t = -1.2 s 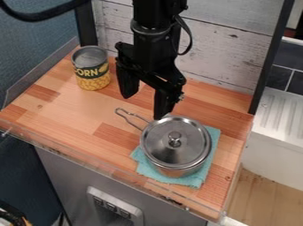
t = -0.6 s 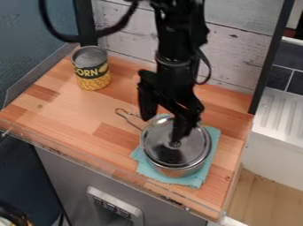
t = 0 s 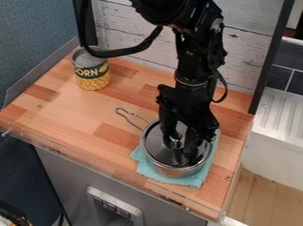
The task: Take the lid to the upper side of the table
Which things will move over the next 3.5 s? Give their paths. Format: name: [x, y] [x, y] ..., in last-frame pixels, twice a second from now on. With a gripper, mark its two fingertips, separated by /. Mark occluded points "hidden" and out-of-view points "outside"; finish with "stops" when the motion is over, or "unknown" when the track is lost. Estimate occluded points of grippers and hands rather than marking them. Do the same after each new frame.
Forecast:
steel pot lid: [176, 143] [172, 139] [149, 109] [135, 77] [164, 89] [189, 99] [196, 103] [204, 106]
black robot gripper: [168, 136]/[190, 156] [168, 134]/[177, 141] [146, 103]/[156, 112] [131, 71]/[141, 77] [161, 84]/[170, 90] [185, 93]/[195, 99] [187, 86]/[205, 96] [188, 79]/[216, 92]

